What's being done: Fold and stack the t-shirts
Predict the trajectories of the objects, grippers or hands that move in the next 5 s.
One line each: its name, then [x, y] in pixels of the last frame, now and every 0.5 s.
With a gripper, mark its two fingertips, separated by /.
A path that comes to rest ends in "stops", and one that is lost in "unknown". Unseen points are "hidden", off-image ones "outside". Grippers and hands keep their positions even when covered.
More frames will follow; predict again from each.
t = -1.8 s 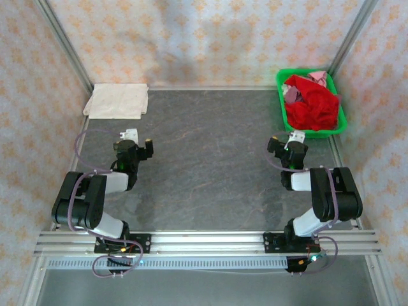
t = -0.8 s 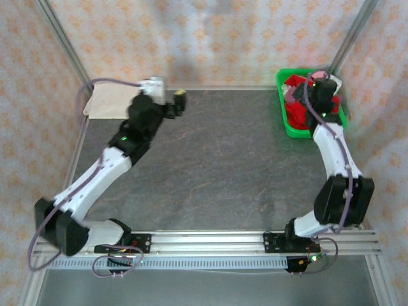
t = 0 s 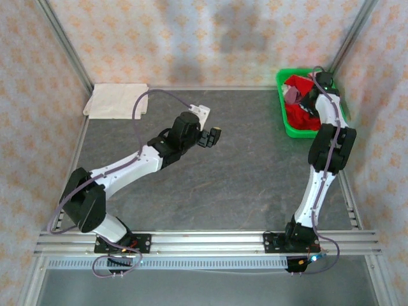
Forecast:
red t-shirt: [312, 106] [313, 95] [309, 73] [219, 106] [218, 132] [218, 132] [218, 132] [219, 132] [225, 133] [226, 141] [226, 144]
robot's left gripper: [198, 120]/[217, 129] [188, 112]/[209, 120] [171, 105]/[194, 111] [146, 107]/[170, 113] [163, 125]/[180, 129] [172, 160]/[185, 164] [176, 166]/[178, 166] [166, 145]/[166, 145] [134, 122]/[134, 122] [172, 150]/[185, 153] [173, 157]/[183, 158]
robot's right gripper: [306, 109]/[309, 111] [326, 77]/[327, 78] [317, 27]/[319, 28] [236, 55]/[238, 55] [242, 92]/[254, 96] [223, 122]/[235, 121] [219, 120]/[226, 119] [233, 116]/[233, 116] [262, 96]/[262, 96] [265, 101]/[265, 101] [265, 104]/[265, 104]

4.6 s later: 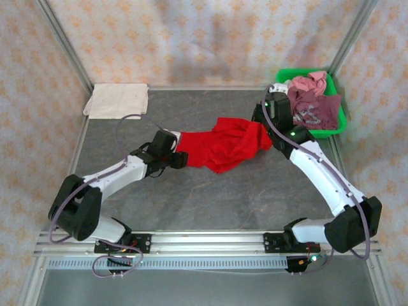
red t-shirt: [225, 143] [226, 144] [228, 143] [215, 143] [202, 142] [196, 142] [198, 143] [192, 150] [186, 156] [180, 163] [180, 163]
robot's left gripper: [172, 154]/[184, 157] [175, 157]/[183, 157] [170, 144]/[170, 144] [133, 119]/[133, 119] [78, 100]/[78, 100] [130, 45]/[138, 44] [143, 109]/[160, 108] [152, 169]/[161, 165] [146, 164]/[153, 159] [122, 151]/[133, 144] [108, 160]/[120, 150]
robot's right gripper: [265, 103]/[265, 103] [266, 104]/[266, 104] [269, 105]/[269, 105] [288, 104]/[288, 104] [318, 92]/[318, 92] [261, 72]/[271, 77] [243, 101]/[253, 104] [238, 143]/[242, 144] [230, 167]/[232, 167] [200, 169]/[207, 168] [174, 136]/[183, 132]

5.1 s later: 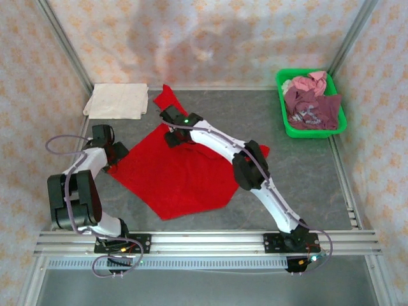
red t-shirt: [180, 163] [180, 163] [180, 163] [182, 161] [185, 156] [193, 139] [194, 128] [189, 140] [188, 129] [200, 130] [205, 130]
robot's left gripper: [110, 163]/[122, 153] [116, 161]/[124, 156] [107, 158]/[115, 151] [105, 167]/[116, 158] [109, 163]/[109, 163] [89, 127]/[89, 127] [76, 93]/[76, 93] [15, 75]/[15, 75] [91, 54]/[91, 54] [109, 92]/[127, 86] [135, 167]/[150, 163]
robot's right gripper: [172, 141]/[181, 136] [175, 142]/[179, 139] [189, 123]/[189, 123] [193, 111]/[193, 111] [212, 99]/[212, 99] [253, 76]/[253, 76] [282, 82]/[282, 82] [330, 91]/[330, 91] [273, 60]/[273, 60] [259, 73]/[274, 77] [267, 150]/[282, 156]

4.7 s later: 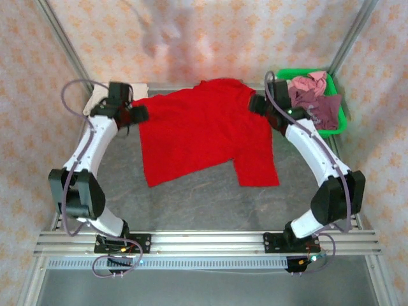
red t-shirt: [205, 130] [205, 130] [204, 130] [203, 129] [204, 128] [210, 136] [211, 166] [210, 161] [209, 156] stops
robot's left gripper: [125, 120]/[142, 115] [142, 176]/[156, 172] [150, 179]/[151, 179] [148, 178]/[148, 178] [140, 164]/[140, 164] [121, 141]/[121, 141] [77, 115]/[77, 115] [124, 65]/[124, 65] [121, 92]/[134, 89] [143, 129]/[155, 127] [142, 148]/[153, 144]
robot's right gripper: [256, 102]/[271, 106] [271, 159]/[285, 167] [266, 171]/[280, 180] [266, 174]/[273, 180] [273, 166]/[273, 166] [306, 140]/[306, 140] [348, 99]/[348, 99] [284, 45]/[284, 45] [247, 59]/[261, 67] [254, 109]/[254, 109] [251, 131]/[252, 131]

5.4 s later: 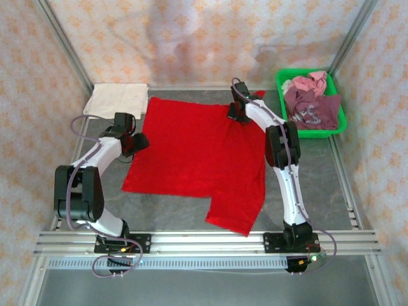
red t-shirt: [205, 155] [205, 155] [205, 155] [205, 155] [206, 155] [208, 155] [210, 154] [211, 154] [212, 148] stops
robot's left gripper: [134, 149]/[145, 144] [144, 142]/[156, 138] [147, 147]/[158, 143] [146, 151]/[158, 147] [145, 151]/[157, 147] [136, 154]/[148, 149] [145, 142]/[156, 138] [159, 125]/[167, 123] [138, 135]/[150, 128] [135, 177]/[148, 170] [134, 190]/[145, 184]
robot's right gripper: [235, 118]/[236, 118] [245, 119]/[249, 120] [267, 150]/[271, 155] [264, 157]/[266, 160] [270, 155]/[270, 155] [285, 160]/[285, 160] [281, 141]/[282, 141] [258, 127]/[258, 127] [247, 114]/[247, 114] [242, 112]/[248, 114] [248, 134]/[256, 137]

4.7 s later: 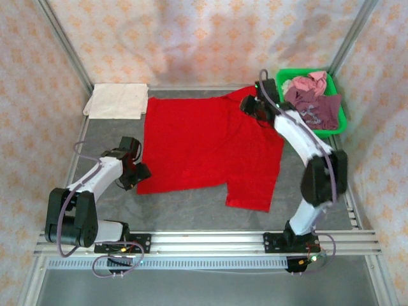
red t-shirt: [212, 145] [212, 145] [212, 145] [212, 145] [213, 145] [212, 144] [211, 142] [209, 139] [210, 133] stops
robot's left gripper: [134, 184]/[146, 177] [135, 194]/[145, 188] [139, 189]/[139, 189] [141, 185]/[141, 185] [141, 183]/[141, 183] [141, 182]/[141, 182] [140, 178]/[140, 178] [140, 172]/[140, 172] [139, 164]/[139, 164] [140, 157]/[140, 157] [140, 153]/[140, 153]
robot's right gripper: [245, 106]/[252, 109] [247, 139]/[255, 142] [254, 146]/[262, 149] [267, 198]/[277, 205] [266, 206]/[272, 211] [265, 202]/[265, 202] [268, 184]/[268, 184] [271, 160]/[271, 160] [276, 147]/[276, 147] [277, 145]/[277, 145] [271, 136]/[271, 136]

